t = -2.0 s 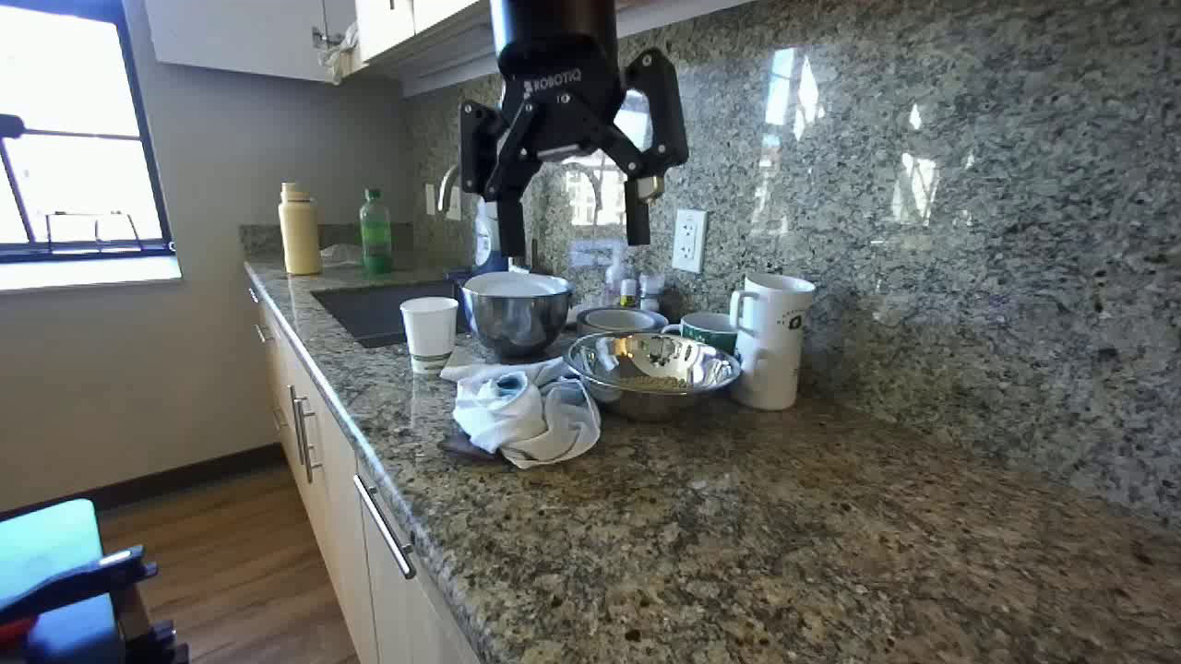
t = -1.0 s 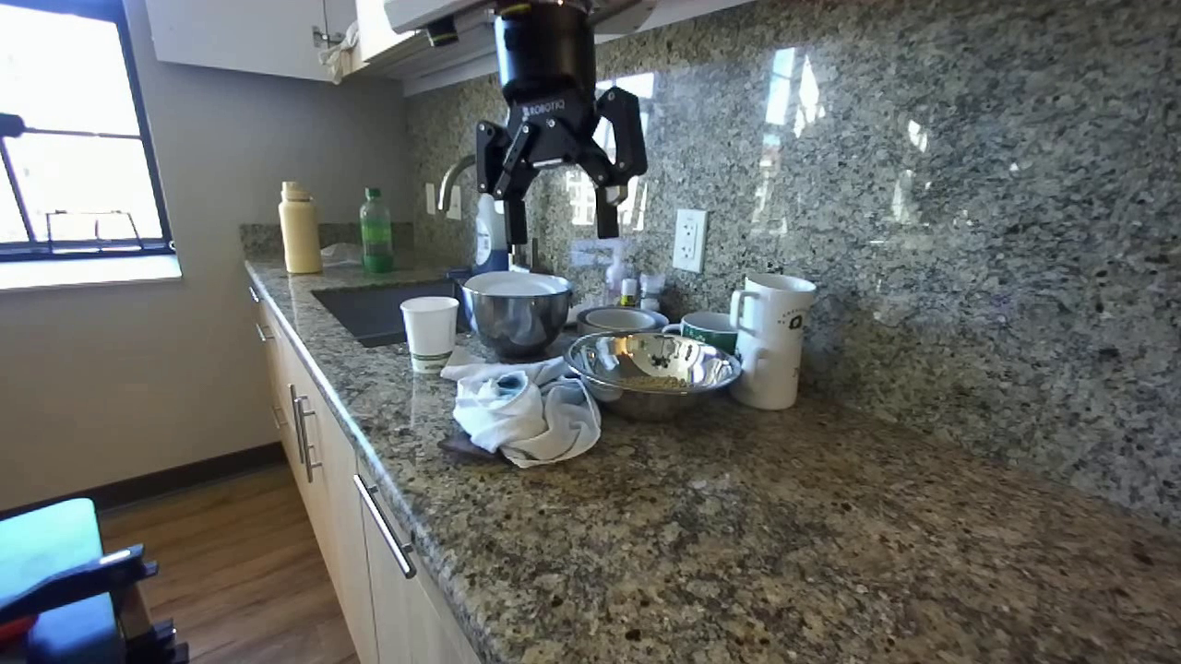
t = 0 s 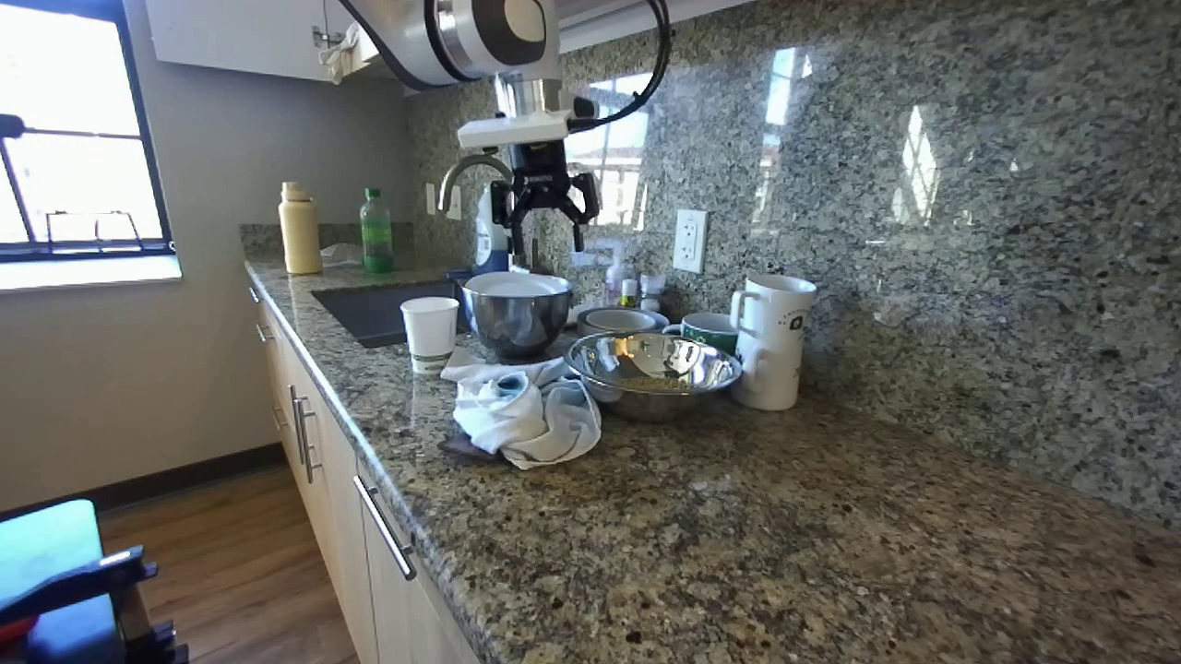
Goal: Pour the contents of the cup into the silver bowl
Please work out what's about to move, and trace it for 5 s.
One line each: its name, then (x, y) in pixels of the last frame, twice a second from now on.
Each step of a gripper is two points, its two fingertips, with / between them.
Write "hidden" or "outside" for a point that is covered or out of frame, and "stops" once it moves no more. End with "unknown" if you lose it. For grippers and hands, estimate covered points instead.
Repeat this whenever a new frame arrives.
gripper: (580, 249)/(524, 252) (543, 261)/(490, 257) (513, 279)/(461, 269) (509, 282)/(458, 272) (499, 290)/(447, 279) (480, 299)/(431, 286) (473, 305)/(427, 291) (504, 283)/(462, 275) (500, 274)/(459, 267) (462, 249)/(422, 242) (438, 286)/(403, 275)

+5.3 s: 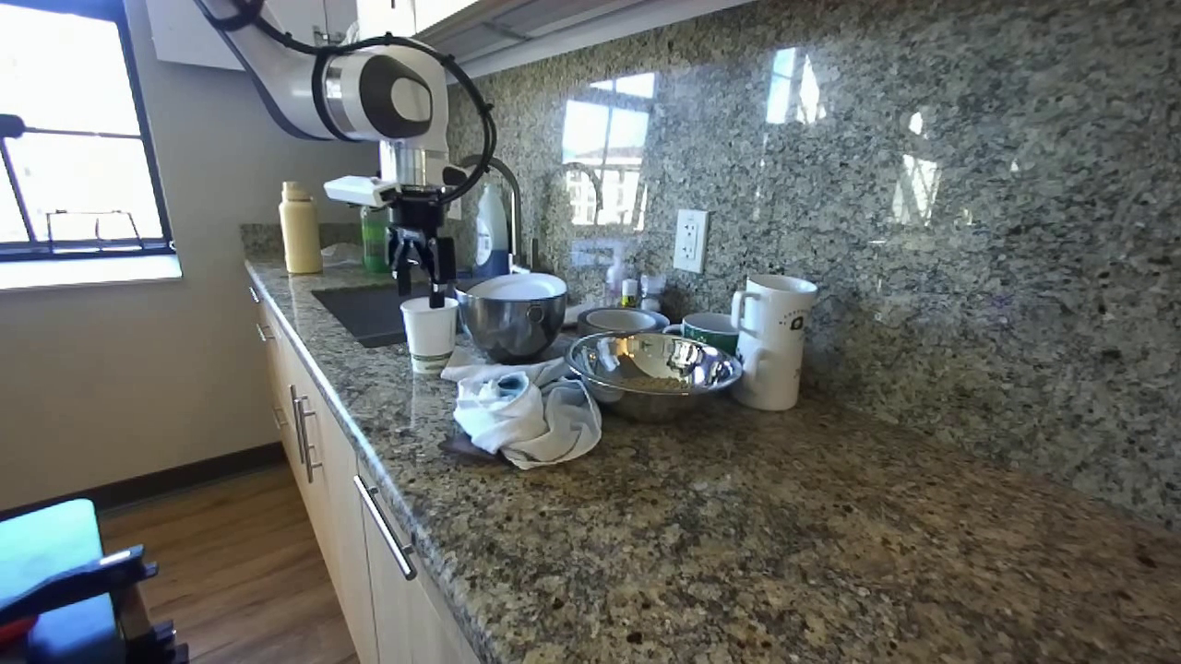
white paper cup with green stripe: (430, 334) (430, 334) (430, 334) (430, 334) (432, 335) (444, 333) (467, 325) (482, 283) (491, 271) (497, 274) (540, 279)
gripper: (438, 305)/(406, 294) (451, 316)/(421, 303) (455, 334)/(426, 320) (450, 344)/(431, 334) (451, 336)/(448, 335) (461, 333)/(460, 333) (483, 323)/(483, 323) (499, 281)/(498, 281) (512, 265)/(511, 265) (511, 270)/(511, 270) (555, 274)/(554, 274)

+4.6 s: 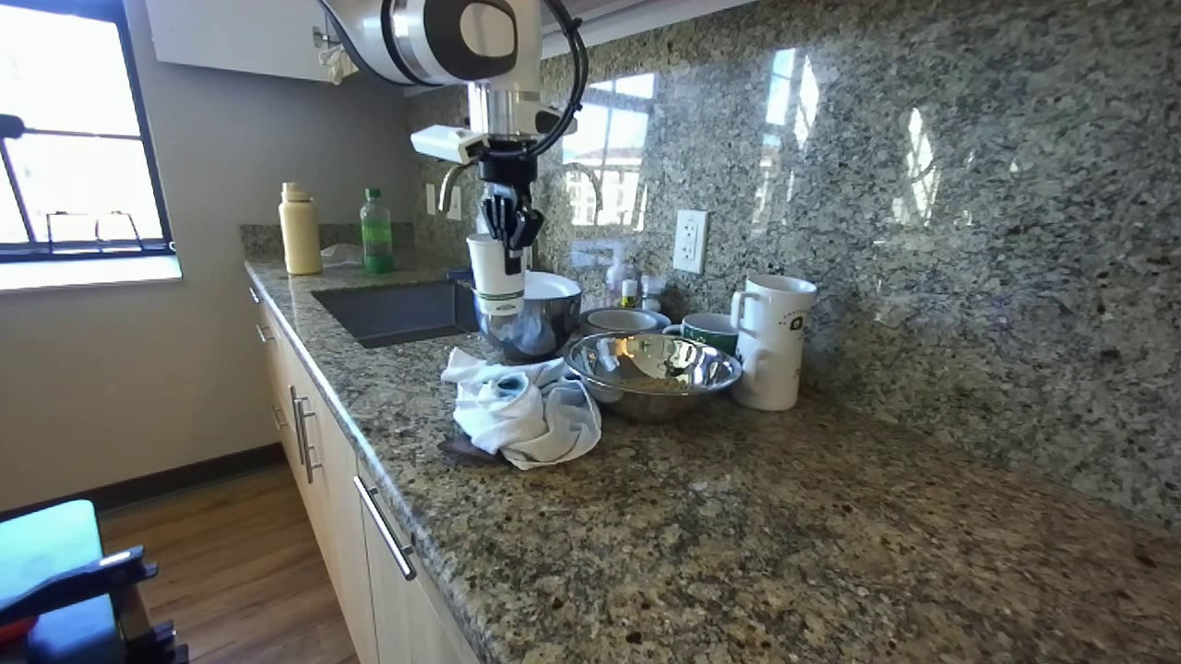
white paper cup with green stripe: (498, 275) (550, 280) (589, 283) (621, 284) (642, 290) (654, 302) (647, 303) (648, 299) (665, 310) (670, 305) (669, 289)
gripper: (515, 271)/(514, 271) (565, 275)/(565, 275) (602, 281)/(602, 281) (629, 281)/(629, 281) (657, 287)/(657, 287) (673, 297)/(673, 297) (654, 295)/(653, 295) (658, 284)/(657, 284) (675, 295)/(674, 295) (680, 286)/(680, 286) (673, 267)/(673, 267)

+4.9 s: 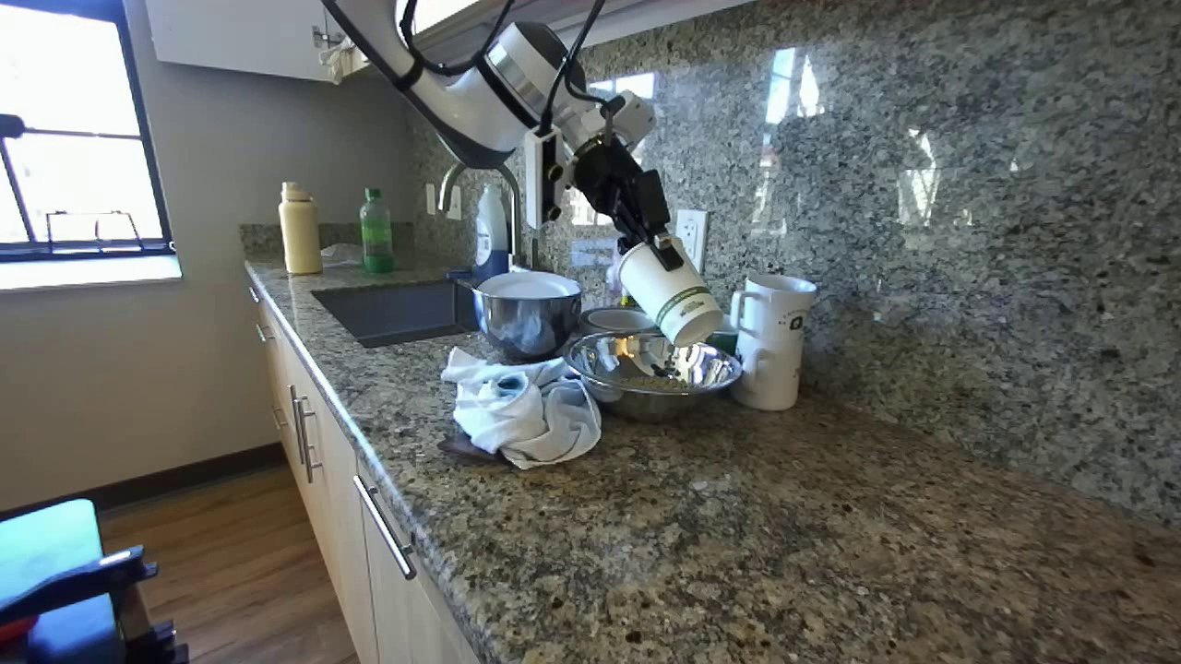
white paper cup with green stripe: (670, 290) (662, 283) (659, 284) (676, 289) (701, 264) (694, 252) (678, 234) (677, 222) (682, 212) (687, 212) (690, 246)
gripper: (676, 269)/(675, 269) (666, 253)/(665, 254) (663, 257)/(663, 257) (679, 262)/(679, 263) (705, 236)/(705, 237) (698, 221)/(698, 223) (677, 204)/(677, 205) (679, 195)/(679, 196) (682, 185)/(682, 186) (687, 185)/(687, 186) (693, 217)/(693, 218)

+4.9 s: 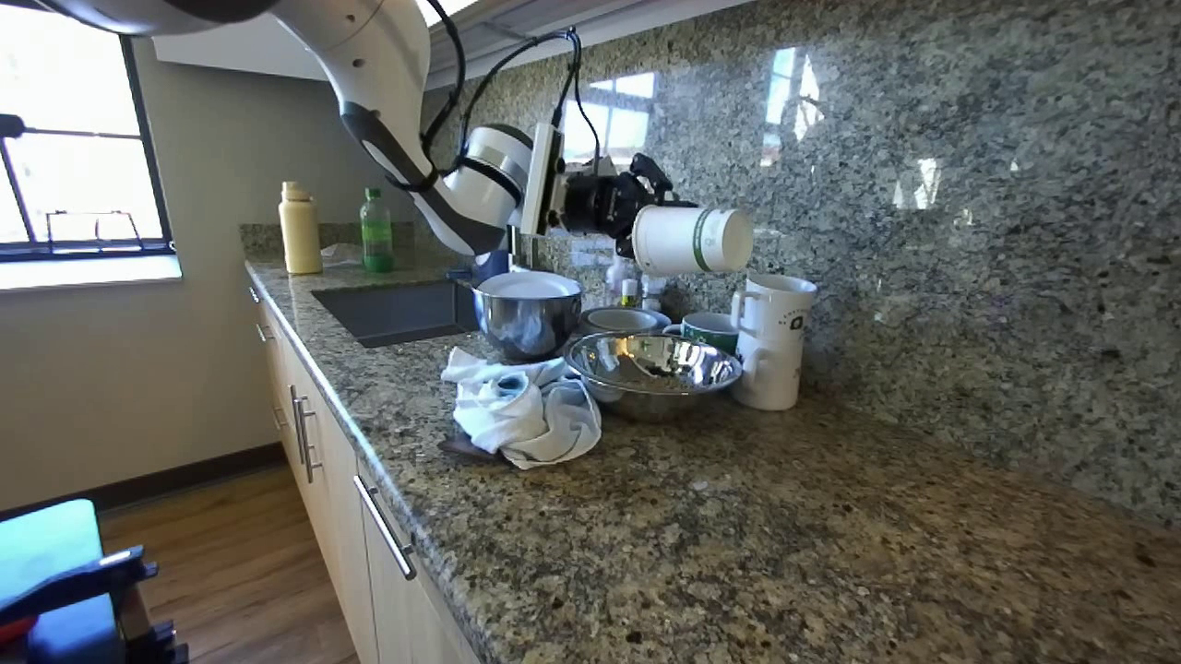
white paper cup with green stripe: (690, 240) (692, 285) (692, 297) (692, 308) (690, 320) (688, 332) (679, 346) (658, 365) (659, 387) (681, 407) (688, 412)
gripper: (693, 213)/(693, 214) (696, 255)/(695, 256) (699, 274)/(699, 275) (696, 283)/(696, 284) (690, 311)/(690, 312) (686, 327)/(686, 328) (687, 318)/(687, 319) (656, 349)/(656, 349) (649, 378)/(649, 378) (680, 401)/(680, 401) (688, 409)/(689, 408)

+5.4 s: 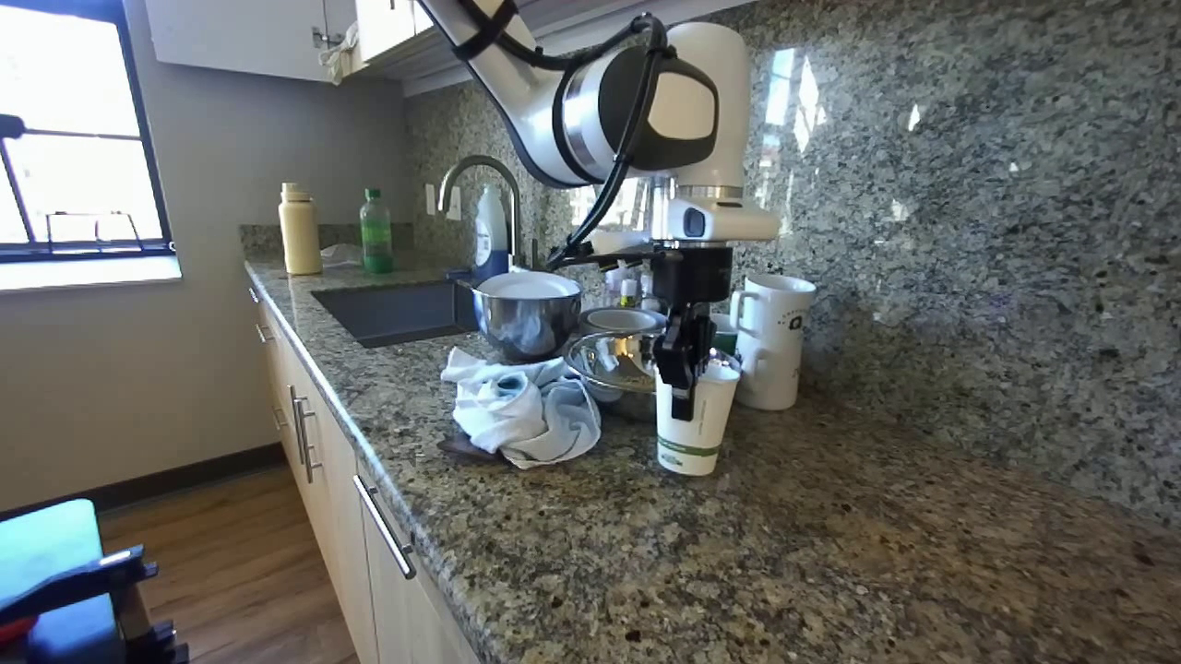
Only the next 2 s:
gripper: (686, 417)/(686, 417) (682, 422)/(684, 420) (672, 432)/(689, 413) (678, 421)/(698, 391) (691, 394)/(699, 364)

